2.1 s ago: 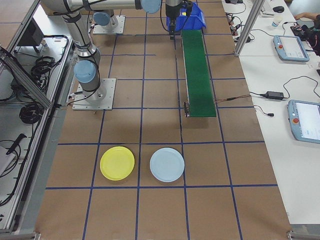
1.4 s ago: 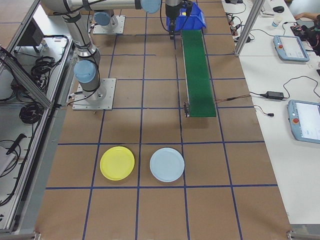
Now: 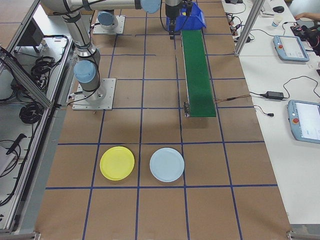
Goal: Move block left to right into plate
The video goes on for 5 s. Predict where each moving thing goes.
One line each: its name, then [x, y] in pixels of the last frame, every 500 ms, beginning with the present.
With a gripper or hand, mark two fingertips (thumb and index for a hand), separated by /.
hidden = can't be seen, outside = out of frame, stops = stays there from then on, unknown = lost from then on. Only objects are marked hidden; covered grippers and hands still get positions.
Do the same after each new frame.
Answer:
robot's left gripper: [180, 10]/[180, 16] [180, 11]/[178, 18] [178, 16]/[177, 19] [178, 15]/[177, 17] outside outside/[184, 2] [187, 22]/[187, 24] [189, 28]/[189, 34] [193, 20]/[193, 27] outside/[196, 7] [191, 1]/[194, 8]

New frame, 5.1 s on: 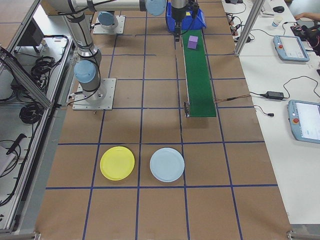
purple block: [193, 42] hidden hidden hidden hidden hidden hidden hidden hidden [197, 72] [197, 75]
yellow block: hidden hidden hidden [191, 7] [191, 11] [191, 20] [191, 29] [191, 34] [192, 36] [193, 39] [193, 41]
robot's left gripper: [190, 4]/[193, 11] [187, 15]/[190, 20] [188, 19]/[188, 20] [193, 6]/[193, 7] [192, 14]/[192, 15] [190, 26]/[191, 31] [192, 22]/[192, 29] [188, 7]/[188, 14] outside outside outside
robot's right gripper: [179, 31]/[178, 41] [193, 36]/[193, 47] [199, 50]/[198, 61] [201, 62]/[200, 73] [201, 70]/[200, 83] [201, 70]/[199, 83] [199, 70]/[198, 83] [199, 69]/[198, 82] stops

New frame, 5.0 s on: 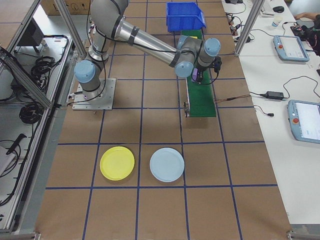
purple block: [197, 75] [197, 78] [198, 82] [199, 91] [200, 100] [196, 113] [181, 135] [166, 158] [163, 163] stops
yellow block: [193, 41] [193, 45] [194, 48] [194, 51] [195, 54] [195, 57] [195, 61] [195, 64] [196, 68] [197, 71] [198, 75]
human hand: [297, 20]/[294, 18] [297, 20]/[294, 18] [297, 20]/[294, 18] [297, 20]/[294, 18] [297, 20]/[294, 18] [297, 19]/[295, 17] [299, 16]/[297, 14] [301, 13]/[298, 11] outside outside outside
robot's right gripper: [199, 67]/[198, 80] [199, 69]/[198, 81] [199, 73]/[198, 82] [197, 79]/[197, 83] [202, 87]/[202, 91] [194, 118]/[194, 122] [168, 150]/[168, 155] [162, 155]/[162, 166] [164, 154]/[163, 171] [166, 151]/[165, 168] [181, 129]/[182, 145]

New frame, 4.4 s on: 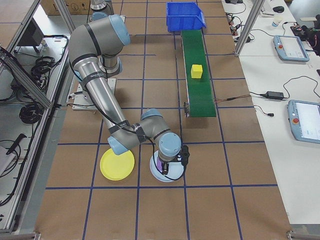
yellow block: [197, 71] [197, 75] [198, 79] [198, 83] [198, 87] [199, 90] [196, 95] [175, 118] [154, 141] [139, 152] [127, 158]
robot's right gripper: [165, 152]/[164, 169] [179, 132]/[179, 149] [196, 101]/[197, 115] [200, 79]/[201, 92] [202, 76]/[202, 89] [199, 87]/[200, 94] [198, 93]/[198, 97] [190, 103]/[191, 107] [160, 135]/[160, 140] [121, 157]/[120, 163] [114, 155]/[111, 171]

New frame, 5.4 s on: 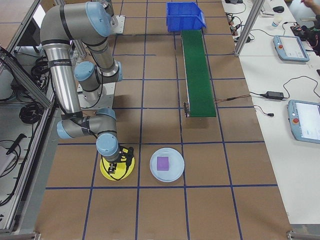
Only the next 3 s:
robot's right gripper: [117, 154]/[114, 170] [121, 153]/[118, 170] [147, 129]/[146, 146] [170, 93]/[169, 108] [175, 64]/[175, 75] [172, 38]/[170, 47] [171, 30]/[169, 40]

